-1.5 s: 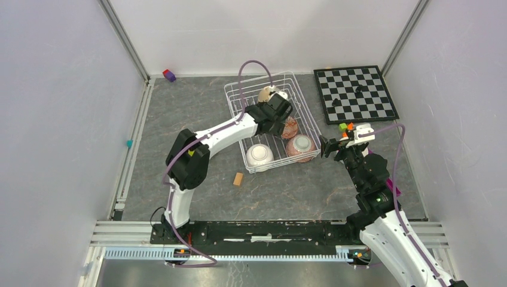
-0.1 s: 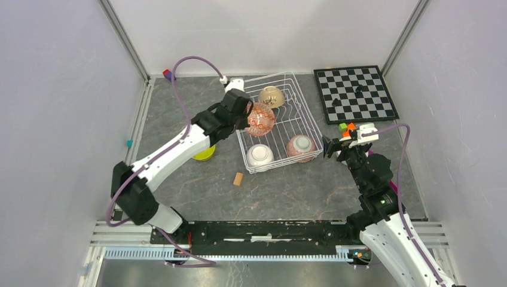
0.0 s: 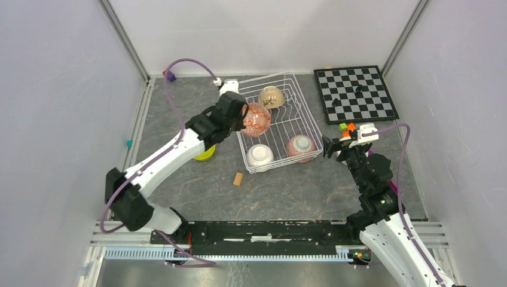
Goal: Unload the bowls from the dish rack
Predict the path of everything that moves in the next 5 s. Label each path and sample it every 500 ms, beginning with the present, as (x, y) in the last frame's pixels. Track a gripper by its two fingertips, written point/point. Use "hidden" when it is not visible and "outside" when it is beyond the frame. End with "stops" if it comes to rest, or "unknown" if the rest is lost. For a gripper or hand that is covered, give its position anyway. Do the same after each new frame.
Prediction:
red patterned bowl: (255, 120) (227, 119) (200, 118) (191, 114) (183, 121) (179, 126) (179, 130) (178, 133) stops
robot's left gripper: (238, 119)/(238, 119) (199, 124)/(199, 124) (187, 129)/(187, 129) (183, 126)/(183, 126) (177, 133)/(177, 133) (173, 140)/(173, 140) (172, 142)/(172, 142) (171, 144)/(171, 143) (168, 146)/(171, 135) (171, 123)/(180, 108) (234, 116)/(251, 113)
robot's right gripper: (323, 135)/(348, 130) (321, 135)/(346, 130) (322, 135)/(346, 130) (320, 137)/(344, 132) (320, 140)/(343, 134) (319, 141)/(342, 136) (324, 112)/(341, 109) (331, 118)/(341, 120) (328, 118)/(345, 124) (316, 127)/(335, 132) (315, 140)/(337, 146)

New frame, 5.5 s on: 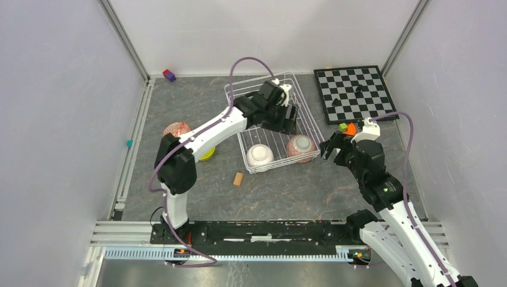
pink bowl with speckled interior: (300, 147) (300, 147) (295, 142) (289, 137) (286, 134) (283, 132) (279, 130) (277, 129) (277, 128) (275, 133) (272, 150)
robot's left gripper: (278, 129)/(295, 133) (284, 138)/(301, 143) (280, 135)/(287, 136) (269, 132)/(275, 132) (269, 133)/(275, 132) (265, 134)/(271, 134) (260, 138)/(267, 138) (256, 140)/(263, 140) (247, 130)/(262, 129) (239, 120)/(259, 118) (254, 132)/(270, 132)
robot's right gripper: (321, 143)/(343, 147) (323, 141)/(345, 145) (324, 141)/(346, 144) (310, 140)/(331, 140) (292, 135)/(308, 132) (283, 131)/(300, 128) (276, 132)/(286, 129) (274, 134)/(274, 134) (271, 133)/(271, 133) (272, 146)/(272, 146) (273, 175)/(273, 175)

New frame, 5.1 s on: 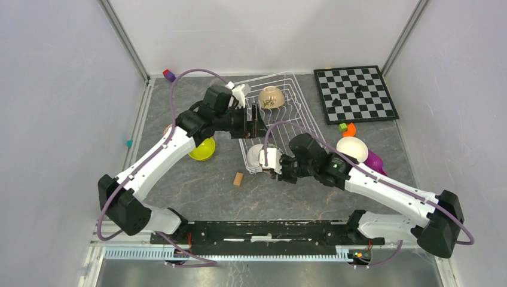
pink bowl with speckled interior: (271, 153) (268, 149) (264, 145) (247, 137) (210, 121) (183, 120) (177, 126) (176, 131) stops
robot's left gripper: (255, 136)/(271, 135) (257, 144)/(268, 145) (252, 144)/(252, 144) (237, 134)/(237, 134) (191, 123)/(191, 123) (166, 125)/(166, 125) (164, 137)/(164, 137) (165, 141)/(165, 141) (164, 145)/(168, 136) (160, 140)/(165, 128) (162, 137)/(168, 122)
robot's right gripper: (271, 175)/(271, 175) (265, 169)/(265, 169) (263, 170)/(264, 159) (265, 174)/(270, 151) (277, 175)/(289, 150) (282, 177)/(294, 152) (281, 179)/(292, 154) (281, 179)/(292, 154) (282, 179)/(293, 154) (281, 177)/(294, 153) (279, 169)/(297, 151)

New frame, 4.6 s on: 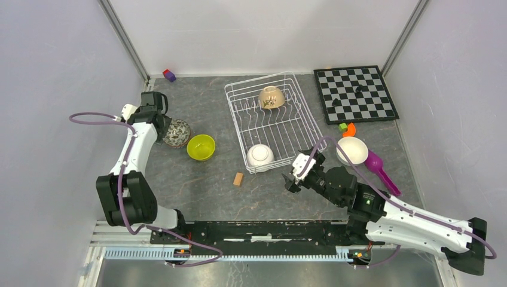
robot's left gripper: (159, 139)/(164, 126) (163, 135)/(172, 118) (196, 117)/(215, 106) (213, 120)/(234, 114) (221, 129)/(240, 125) (229, 135)/(238, 134) (234, 141)/(234, 141) (228, 141)/(242, 142) (235, 139)/(249, 140) (239, 141)/(239, 141) (238, 142)/(238, 142)
robot's right gripper: (282, 173)/(297, 151) (276, 170)/(295, 153) (274, 154)/(295, 142) (281, 136)/(304, 130) (280, 135)/(302, 129) (271, 142)/(292, 133) (269, 124)/(288, 111) (277, 114)/(288, 93) (275, 110)/(281, 89) (274, 110)/(275, 89) (277, 113)/(276, 92)

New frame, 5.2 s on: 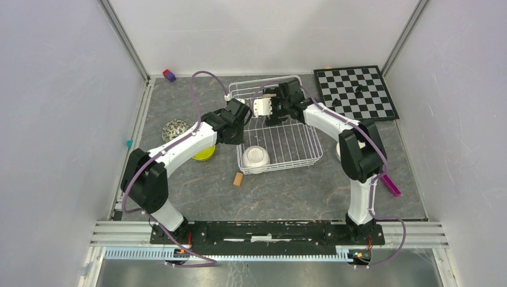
tan bowl: (273, 98) hidden hidden hidden hidden hidden hidden (337, 136) (338, 132) stops
white bowl: (256, 158) (255, 158) (254, 158) (254, 158) (254, 159) (254, 159) (254, 160) (252, 162) (249, 162) stops
orange curved piece: hidden hidden hidden (349, 130) hidden hidden hidden hidden (362, 129) hidden hidden
robot's left gripper: (238, 142)/(238, 142) (237, 141)/(237, 141) (237, 142)/(237, 142) (237, 142)/(237, 142) (237, 142)/(237, 142) (238, 142)/(238, 142) (237, 142)/(237, 142) (233, 143)/(233, 143) (230, 142)/(230, 142) stops
robot's right gripper: (276, 114)/(274, 93) (273, 106)/(271, 91) (271, 104)/(270, 85) (273, 103)/(272, 84) (272, 101)/(274, 85) (280, 89)/(286, 72) (299, 85)/(314, 73) (342, 96)/(342, 96) (332, 125)/(344, 125) (336, 130)/(353, 133) (340, 132)/(356, 136)

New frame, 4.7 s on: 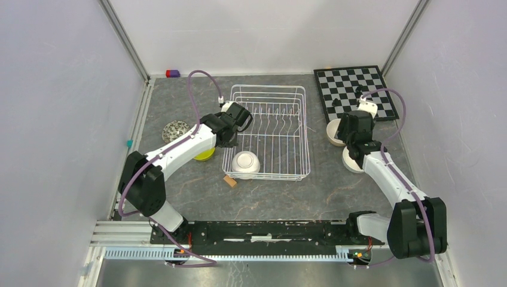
white bowl: (246, 163) (249, 163) (250, 164) (250, 164) (251, 164) (253, 165) (256, 166) (256, 166) (260, 162) (265, 160) (270, 158)
robot's left gripper: (226, 143)/(226, 143) (229, 144)/(229, 144) (231, 145)/(231, 145) (231, 145)/(231, 145) (232, 144)/(232, 144) (233, 144)/(233, 144) (235, 147)/(236, 147) (235, 146)/(239, 146) (235, 144)/(239, 144) (237, 140)/(241, 140) (242, 140)/(255, 142)
robot's right gripper: (341, 130)/(357, 135) (345, 132)/(360, 137) (354, 138)/(367, 145) (358, 164)/(364, 168) (369, 167)/(375, 172) (347, 139)/(360, 141) (282, 150)/(296, 140) (261, 159)/(276, 148) (265, 154)/(276, 147) (271, 151)/(280, 145) (279, 151)/(288, 146)

